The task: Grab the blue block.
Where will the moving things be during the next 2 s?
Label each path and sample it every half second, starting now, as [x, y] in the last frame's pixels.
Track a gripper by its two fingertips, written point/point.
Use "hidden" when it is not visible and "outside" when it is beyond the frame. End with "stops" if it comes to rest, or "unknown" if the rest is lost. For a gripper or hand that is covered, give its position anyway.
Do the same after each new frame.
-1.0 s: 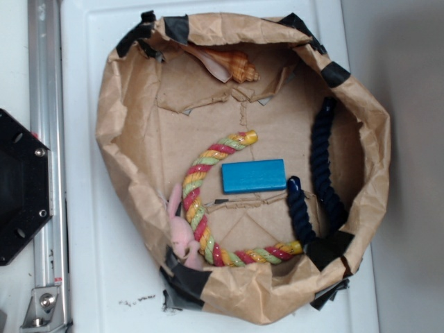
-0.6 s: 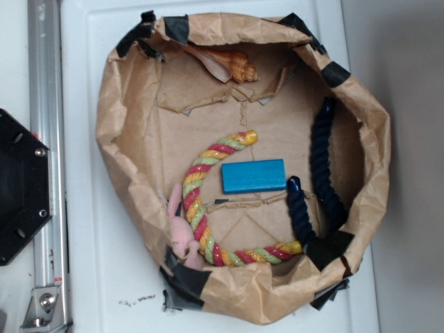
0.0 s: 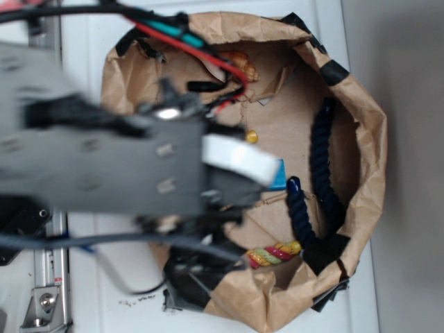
black robot gripper: [179, 229]/[179, 118] [242, 196]/[238, 86] [253, 207]/[245, 101] [259, 217]/[253, 126] [256, 191]/[253, 155]

